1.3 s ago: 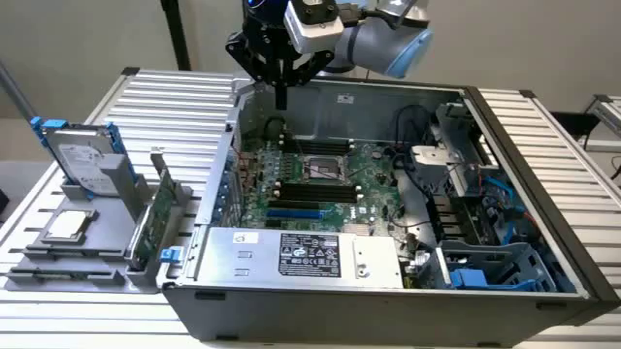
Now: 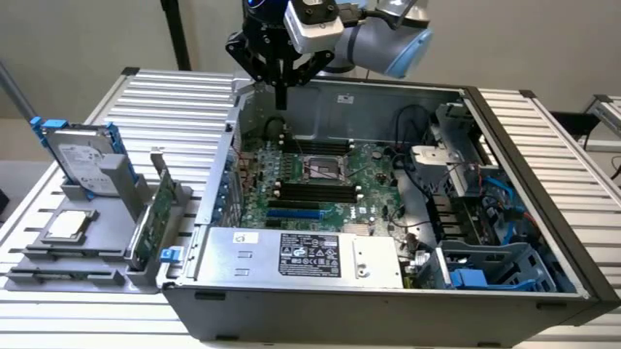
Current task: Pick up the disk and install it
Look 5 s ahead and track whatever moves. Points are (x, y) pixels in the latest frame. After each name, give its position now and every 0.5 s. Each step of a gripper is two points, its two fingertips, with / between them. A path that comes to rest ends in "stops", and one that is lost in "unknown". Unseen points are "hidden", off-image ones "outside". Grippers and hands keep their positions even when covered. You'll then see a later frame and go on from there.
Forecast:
black robot gripper: (278, 109)/(284, 109) (264, 108)/(270, 108) (250, 107)/(256, 107) (236, 107)/(242, 107) (218, 106)/(224, 106) (201, 105)/(207, 105) (183, 105)/(189, 105) (167, 104)/(173, 103) (148, 104)/(155, 103) (131, 103)/(138, 102) (115, 103)/(122, 102)

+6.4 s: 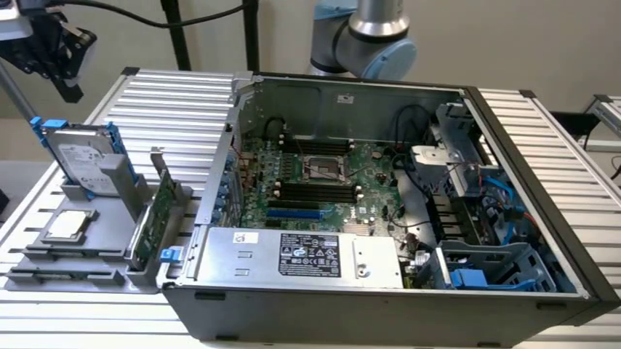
black robot gripper: (71, 102)/(79, 100) (54, 102)/(62, 100) (42, 103)/(50, 100) (34, 103)/(41, 100) stops

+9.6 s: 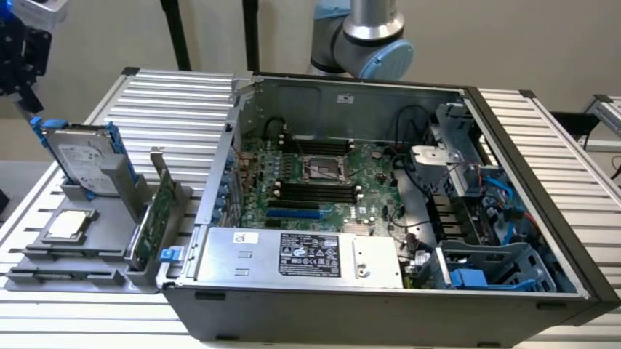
black robot gripper: (34, 112)/(41, 109) (34, 112)/(40, 109) (34, 112)/(40, 109) (34, 112)/(40, 108) (35, 112)/(41, 108) (37, 111)/(43, 107) (39, 110)/(45, 105) (41, 109)/(48, 104) (43, 108)/(50, 103) (42, 109)/(52, 101) (38, 114)/(55, 97)

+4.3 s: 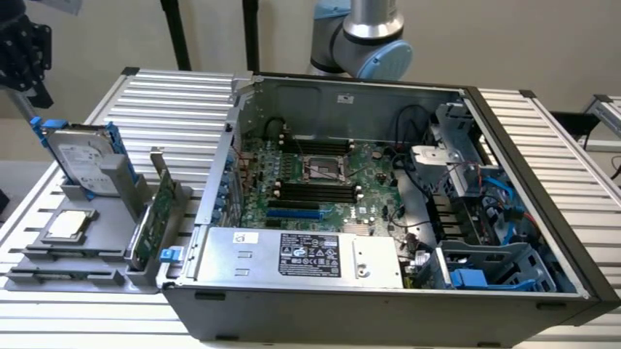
black robot gripper: (44, 108)/(50, 103) (40, 112)/(54, 99) (37, 116)/(57, 97) (38, 122)/(60, 100) (40, 128)/(64, 105) (44, 134)/(66, 110) (48, 139)/(69, 115) (51, 143)/(71, 120) (54, 147)/(74, 125) (56, 151)/(77, 129) (59, 155)/(79, 133)

